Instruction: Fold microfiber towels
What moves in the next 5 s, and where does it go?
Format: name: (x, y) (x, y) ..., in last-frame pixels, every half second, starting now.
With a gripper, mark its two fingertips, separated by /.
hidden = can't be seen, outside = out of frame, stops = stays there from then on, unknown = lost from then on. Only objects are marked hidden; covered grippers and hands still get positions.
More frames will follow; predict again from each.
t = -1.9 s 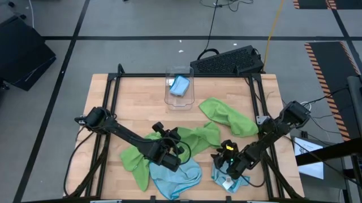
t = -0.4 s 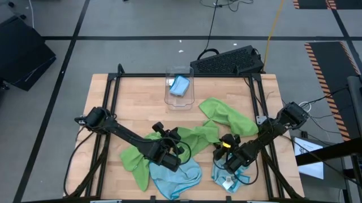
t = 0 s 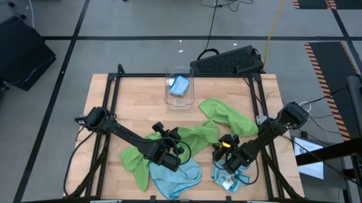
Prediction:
green microfiber towel: (196, 139) (196, 139) (197, 139) (199, 142) (201, 127) (196, 147) (195, 156) (195, 157) (195, 157) (195, 157) (194, 144)
robot's left gripper: (177, 127)/(177, 127) (177, 127)/(177, 127) (180, 131)/(180, 131) (178, 135)/(178, 135) (174, 117)/(174, 117) (170, 157)/(170, 157) (165, 173)/(165, 173) (165, 169)/(165, 169) (165, 169)/(165, 169) (166, 168)/(166, 168) (163, 142)/(163, 142)
robot's right gripper: (212, 147)/(218, 142) (210, 148)/(215, 143) (218, 140)/(218, 140) (228, 129)/(228, 129) (229, 115)/(229, 114) (225, 156)/(225, 156) (224, 171)/(223, 167) (223, 181)/(221, 173) (219, 179)/(219, 173) (222, 178)/(222, 178) (227, 143)/(227, 143)

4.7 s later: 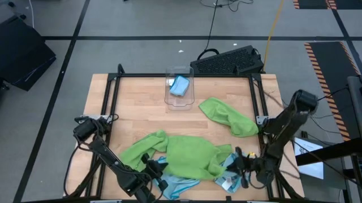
green microfiber towel: (195, 157) (194, 135) (196, 129) (196, 151) (196, 151) (195, 148) (197, 153) (197, 150) (196, 149) stops
robot's left gripper: (168, 163)/(168, 163) (160, 122)/(160, 122) (166, 142)/(166, 142) (175, 184)/(175, 184) (170, 168)/(170, 168) (159, 147)/(159, 147) (163, 169)/(164, 169) (161, 155)/(161, 155) (161, 149)/(161, 149) (161, 148)/(161, 148) (162, 143)/(162, 143)
robot's right gripper: (224, 169)/(223, 169) (230, 119)/(230, 119) (232, 140)/(232, 140) (240, 168)/(240, 168) (231, 156)/(231, 155) (232, 156)/(232, 156) (241, 173)/(241, 173) (233, 156)/(233, 156) (228, 141)/(228, 141) (227, 138)/(227, 138) (227, 138)/(227, 138)

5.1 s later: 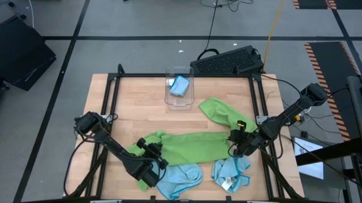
robot's left gripper: (162, 144)/(162, 144) (160, 142)/(160, 143) (161, 141)/(161, 141) (161, 139)/(161, 139) (168, 140)/(168, 140) (170, 137)/(170, 137) (168, 135)/(168, 136) (168, 135)/(168, 135) (165, 135)/(169, 139) (172, 149)/(175, 154) (170, 157)/(171, 164)
robot's right gripper: (227, 139)/(227, 139) (226, 137)/(226, 137) (227, 135)/(227, 135) (226, 132)/(226, 132) (230, 134)/(230, 134) (227, 133)/(228, 132) (225, 129)/(225, 129) (224, 128)/(226, 123) (229, 137)/(231, 131) (230, 146)/(230, 140) (229, 158)/(228, 151)

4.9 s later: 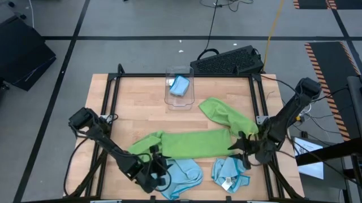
robot's left gripper: (171, 157)/(172, 164) (165, 150)/(167, 160) (165, 153)/(164, 161) (164, 154)/(163, 158) (165, 155)/(164, 155) (166, 156)/(166, 156) (167, 155)/(167, 155) (169, 155)/(169, 156) (163, 150)/(161, 155) (169, 147)/(167, 155) (167, 141)/(166, 147)
robot's right gripper: (228, 157)/(228, 150) (222, 154)/(223, 147) (216, 146)/(216, 140) (211, 144)/(212, 138) (191, 153)/(193, 147) (171, 160)/(173, 152) (168, 159)/(169, 151) (169, 156)/(169, 154) (171, 154)/(171, 154) (173, 153)/(173, 153) (175, 152)/(175, 152)

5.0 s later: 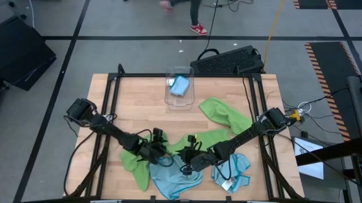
green microfiber towel: (198, 145) (200, 145) (199, 142) (191, 120) (195, 127) (198, 135) (201, 143) (201, 141) (201, 140) stops
robot's left gripper: (167, 141)/(166, 147) (171, 149)/(171, 149) (174, 130)/(174, 130) (176, 102)/(176, 102) (176, 128)/(176, 128) (182, 157)/(182, 157) (185, 144)/(185, 144) (190, 129)/(190, 130) (190, 122)/(190, 122) (189, 120)/(190, 124) (190, 131)/(191, 136)
robot's right gripper: (175, 152)/(175, 152) (179, 157)/(179, 157) (188, 139)/(188, 139) (192, 109)/(192, 109) (194, 129)/(194, 129) (203, 151)/(203, 151) (201, 146)/(201, 146) (204, 138)/(204, 138) (204, 133)/(204, 132) (205, 130)/(208, 126) (208, 131)/(210, 125)

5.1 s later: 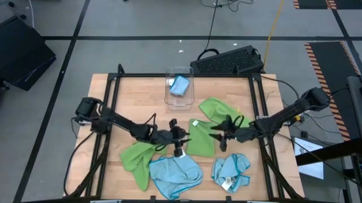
robot's left gripper: (190, 135)/(191, 140) (191, 150)/(191, 155) (189, 153)/(189, 158) (197, 148)/(196, 153) (192, 152)/(191, 156) (193, 153)/(192, 158) (187, 157)/(187, 163) (187, 157)/(187, 163) (188, 161)/(187, 167) (188, 159)/(188, 164) (188, 149)/(189, 159)
robot's right gripper: (208, 134)/(210, 129) (203, 141)/(203, 139) (203, 136)/(203, 135) (202, 131)/(203, 130) (203, 126)/(204, 126) (203, 142)/(203, 141) (202, 164)/(202, 158) (203, 166)/(203, 159) (203, 161)/(203, 158) (203, 155)/(203, 154) (204, 150)/(204, 150)

